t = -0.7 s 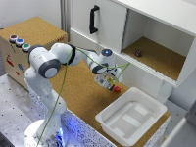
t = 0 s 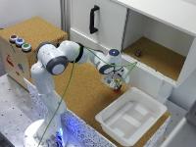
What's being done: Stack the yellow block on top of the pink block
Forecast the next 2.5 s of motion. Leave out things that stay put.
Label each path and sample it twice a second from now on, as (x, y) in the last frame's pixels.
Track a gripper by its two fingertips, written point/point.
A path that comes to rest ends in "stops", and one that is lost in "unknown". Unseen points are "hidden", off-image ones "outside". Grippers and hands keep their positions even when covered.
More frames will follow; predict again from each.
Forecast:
yellow block: (117, 81) (117, 84) (117, 86) stops
gripper: (120, 81)/(117, 79) (120, 82)/(117, 80) (120, 83)/(117, 81) (122, 81)/(116, 78) (115, 76)/(107, 71) (97, 73)/(88, 67)

